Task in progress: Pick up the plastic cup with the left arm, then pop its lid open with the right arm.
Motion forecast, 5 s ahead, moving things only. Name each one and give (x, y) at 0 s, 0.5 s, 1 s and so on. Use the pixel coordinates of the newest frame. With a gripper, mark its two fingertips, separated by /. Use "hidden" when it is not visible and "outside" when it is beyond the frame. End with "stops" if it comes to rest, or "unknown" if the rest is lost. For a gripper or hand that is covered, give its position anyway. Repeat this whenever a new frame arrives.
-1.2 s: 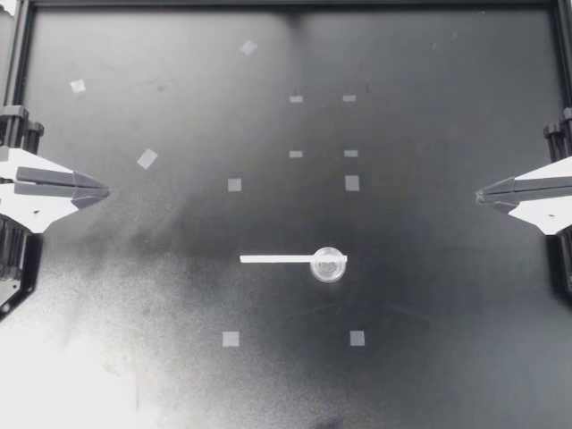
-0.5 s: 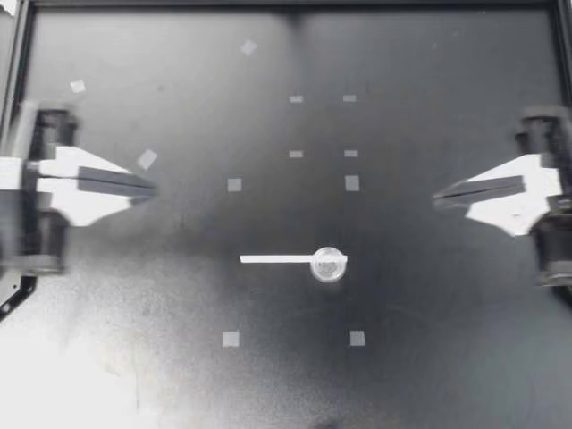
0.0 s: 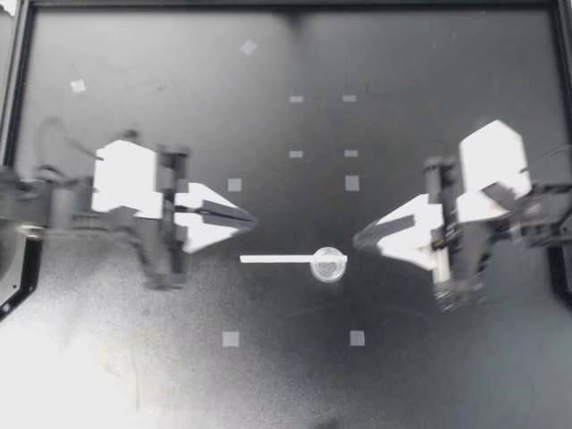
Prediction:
clear plastic cup: (328, 265) (328, 265) (328, 265) (328, 265) (328, 265) (330, 265) (330, 265) (328, 264) (323, 249) (315, 223) (311, 208)
clear round plastic lid: (328, 265) (328, 265) (328, 265) (328, 265) (328, 265) (331, 265) (334, 265) (336, 264) (330, 248) (319, 222) (276, 190)
robot's left gripper: (239, 212)/(239, 222) (271, 216)/(271, 250) (281, 222)/(283, 265) (296, 235)/(297, 278) (307, 237)/(309, 280) (314, 238)/(315, 281) (320, 237)/(321, 280) (322, 247)/(322, 272) (316, 233)/(316, 256) (283, 188)/(284, 216) (300, 193)/(301, 220)
robot's right gripper: (371, 231)/(371, 231) (350, 263)/(350, 263) (337, 259)/(337, 259) (338, 257)/(338, 257) (342, 257)/(342, 257) (343, 258)/(343, 258) (349, 258)/(349, 258) (347, 258)/(347, 258) (379, 241)/(382, 219) (369, 217)/(351, 211) (379, 224)/(342, 214)

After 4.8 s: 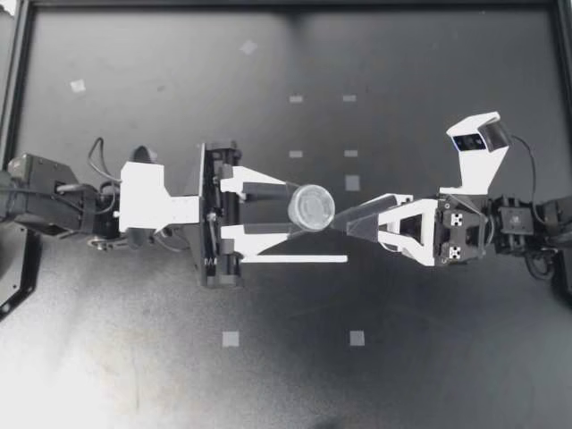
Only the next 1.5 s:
clear round plastic lid: (313, 206) (247, 148) (232, 98) (232, 98)
robot's right gripper: (368, 223)/(343, 216) (504, 210)/(431, 175) (437, 247)/(408, 177) (436, 246)/(432, 170)

